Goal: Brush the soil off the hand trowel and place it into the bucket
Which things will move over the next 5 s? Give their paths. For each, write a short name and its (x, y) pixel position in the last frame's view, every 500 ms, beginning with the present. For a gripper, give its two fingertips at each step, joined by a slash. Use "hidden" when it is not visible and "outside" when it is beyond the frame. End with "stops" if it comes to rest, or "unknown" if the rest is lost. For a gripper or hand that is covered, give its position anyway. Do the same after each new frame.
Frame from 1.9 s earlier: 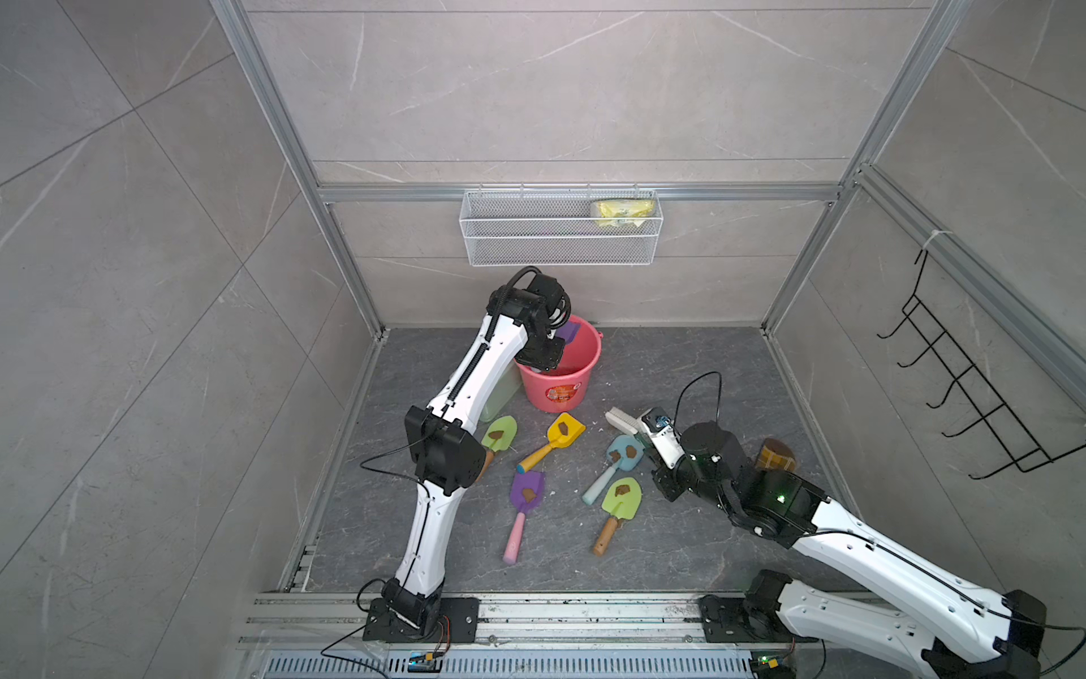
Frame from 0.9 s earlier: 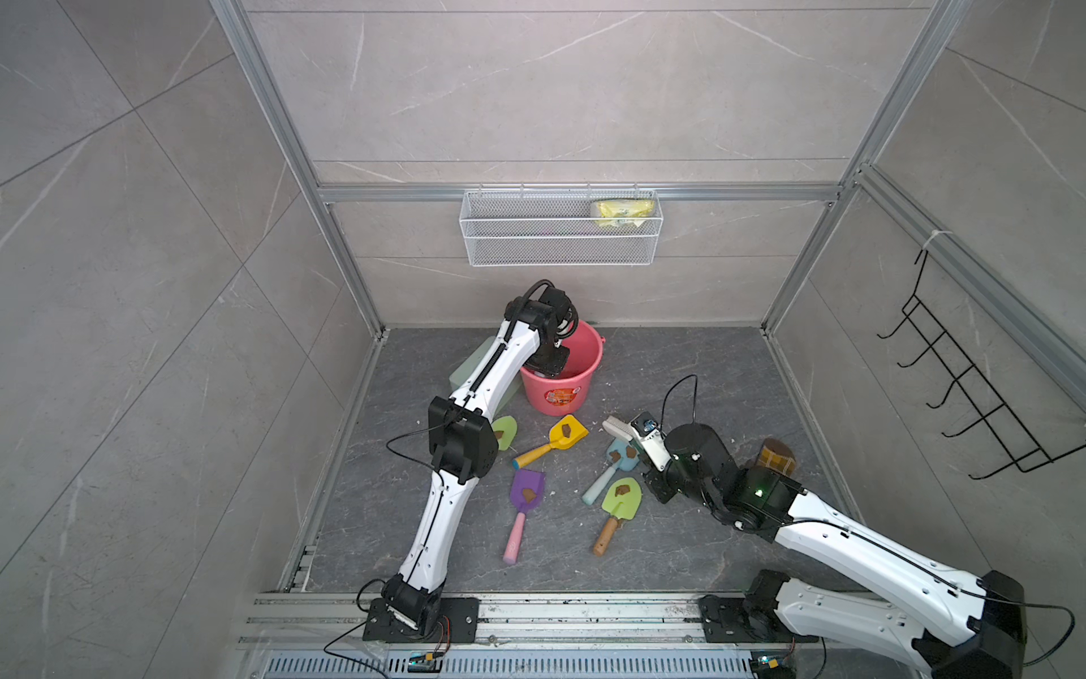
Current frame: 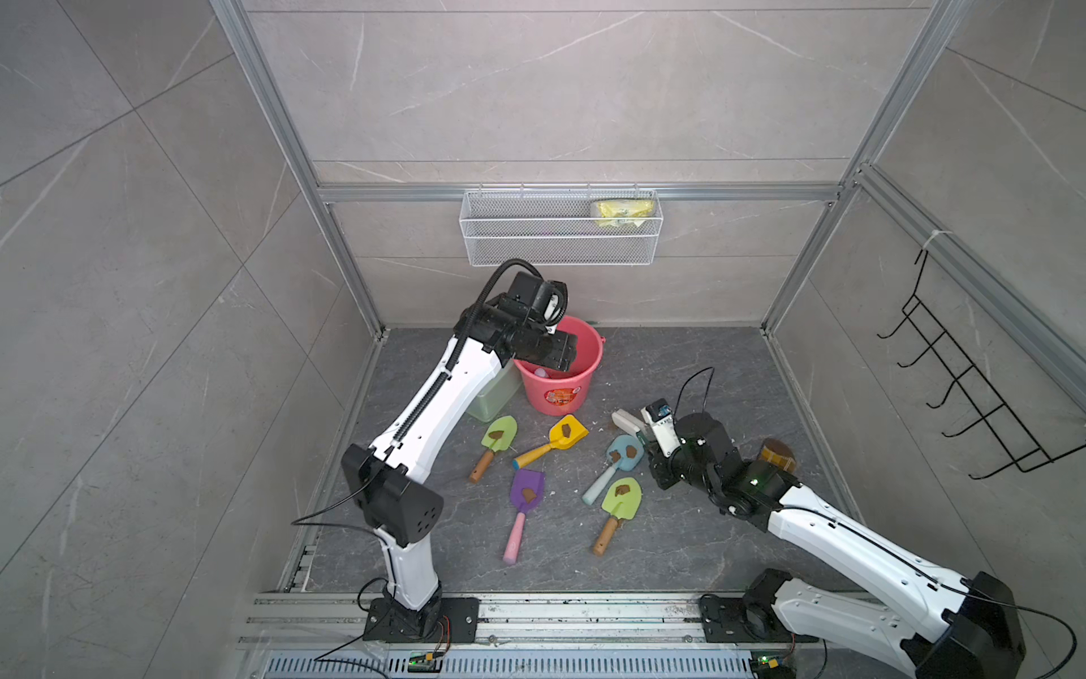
light blue hand trowel: (614, 467) (614, 467) (614, 467) (614, 467) (612, 465) (605, 468) (583, 446) (571, 429) (581, 438) (579, 443) (577, 447)
white and green brush: (645, 436) (675, 426) (672, 426) (674, 427) (675, 430) (674, 430) (661, 425) (641, 435) (622, 452) stops
robot's left gripper: (546, 350)/(576, 357) (579, 471)/(608, 486) (577, 488)/(600, 502) (583, 482)/(600, 492) (587, 484)/(597, 490) (581, 490)/(590, 497) (560, 470)/(569, 476) (546, 458)/(555, 464) (551, 468)/(559, 476) stops
robot's right gripper: (646, 447)/(650, 445) (673, 432)/(676, 432) (670, 433)/(674, 433) (674, 435)/(678, 434) (675, 436)/(678, 436) (675, 437)/(679, 437) (668, 432)/(671, 432) (655, 442)/(656, 443) (632, 460)/(633, 460) stops

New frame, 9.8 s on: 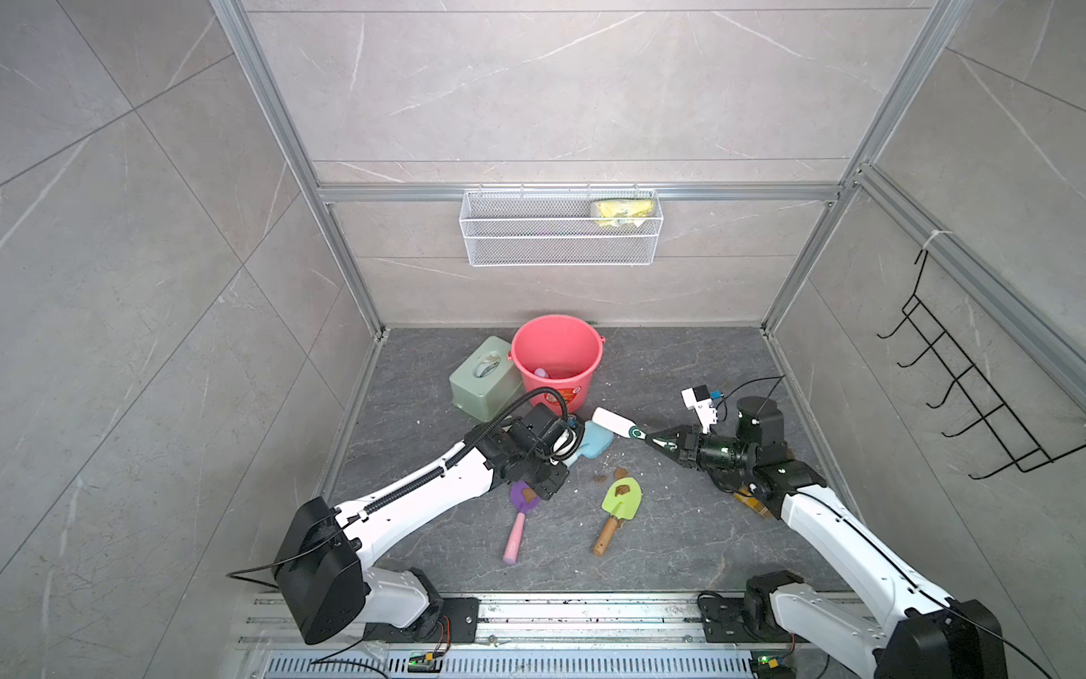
light blue hand trowel: (577, 450) (577, 448) (577, 448) (577, 448) (577, 448) (577, 448) (577, 448) (577, 446) (555, 437) (545, 448) (546, 457)
white and green brush: (635, 433) (625, 443) (620, 452) (626, 447) (630, 441) (618, 448) (624, 436) (637, 429) (648, 433) (608, 479) (590, 490)
robot's left gripper: (551, 470)/(559, 478) (551, 470)/(560, 477) (551, 469)/(559, 477) (550, 469)/(559, 476) (551, 468)/(559, 476) (551, 468)/(559, 475) (551, 467)/(560, 474) (551, 467)/(560, 474) (538, 459)/(547, 464) (527, 473)/(536, 473) (531, 480)/(541, 478)
robot's right gripper: (646, 439)/(647, 440) (626, 456)/(627, 457) (644, 440)/(645, 441) (636, 455)/(637, 457) (643, 445)/(644, 446) (631, 450)/(633, 451) (635, 443)/(636, 444) (642, 438)/(643, 439) (665, 435)/(667, 434) (616, 496)/(619, 492) (587, 505)/(588, 500)

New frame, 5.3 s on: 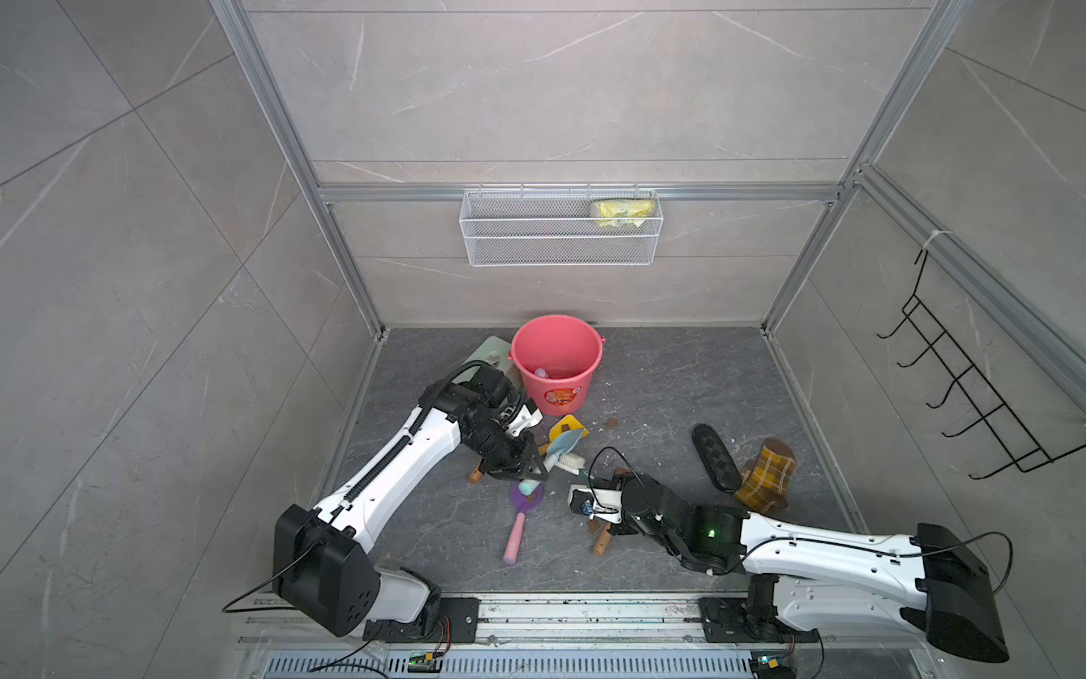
white and green brush: (592, 479) (591, 479) (590, 479) (590, 479) (590, 479) (610, 457) (600, 471) (606, 465) (610, 459) (590, 477) (613, 453)
robot's right gripper: (596, 485)/(597, 480) (605, 480)/(606, 475) (603, 477)/(604, 472) (622, 467)/(623, 462) (603, 486)/(604, 481) (618, 464)/(619, 459) (609, 490)/(610, 485) (612, 477)/(614, 472) (617, 478)/(619, 473) (602, 488)/(603, 483) (619, 466)/(621, 461)

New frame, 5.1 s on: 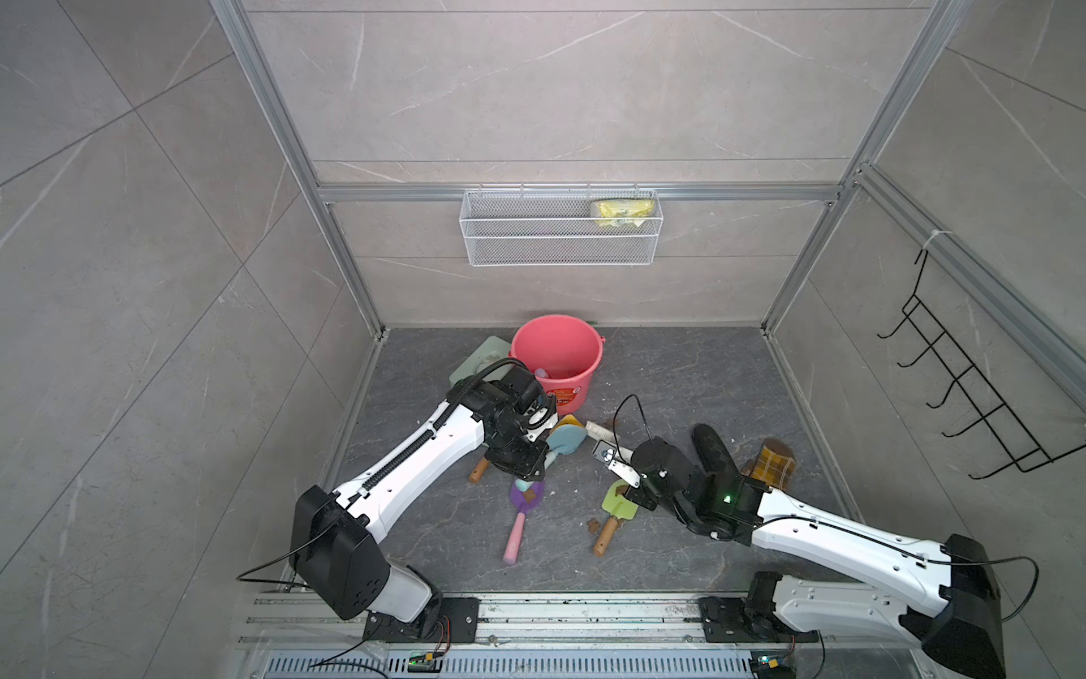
white and green brush: (618, 448) (590, 482) (599, 474) (599, 475) (600, 473) (607, 466) stops
robot's left gripper: (532, 474)/(541, 478) (539, 469)/(548, 471) (542, 470)/(552, 471) (545, 469)/(554, 470) (550, 469)/(559, 471) (547, 470)/(556, 472) (544, 468)/(554, 470) (554, 471)/(564, 473) stops
robot's right gripper: (624, 460)/(626, 456) (604, 494)/(606, 489) (603, 481)/(605, 476) (603, 491)/(605, 486) (607, 481)/(608, 476) (617, 477)/(619, 472) (622, 483)/(625, 479) (617, 485)/(619, 480) (621, 482)/(624, 477) (619, 492)/(622, 487) (620, 479)/(623, 475)

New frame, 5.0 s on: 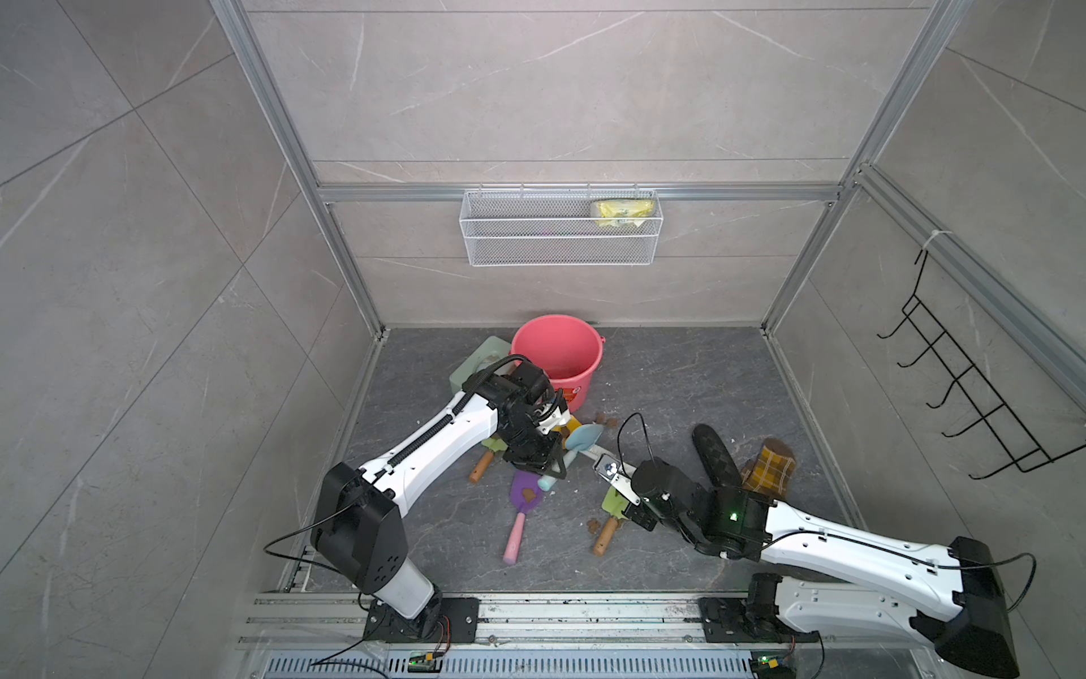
light blue hand trowel: (572, 453) (574, 452) (577, 450) (567, 441) (549, 382) (552, 346) (559, 343) (561, 347) (560, 361) (558, 372) (558, 377)
white and green brush: (613, 469) (602, 475) (621, 460) (645, 433) (639, 426) (634, 427) (636, 430) stops
robot's left gripper: (554, 475)/(563, 477) (556, 474)/(565, 474) (559, 474)/(568, 474) (548, 464)/(558, 465) (522, 399)/(533, 402) (537, 360)/(548, 363) (544, 366)/(553, 369) (547, 366)/(557, 369) (549, 367)/(560, 370) (550, 366)/(566, 372) (547, 343)/(571, 351)
robot's right gripper: (620, 479)/(623, 475) (611, 487)/(613, 482) (624, 468)/(626, 464) (648, 448)/(652, 444) (643, 442)/(647, 438) (640, 439)/(644, 436) (642, 443)/(646, 440) stops

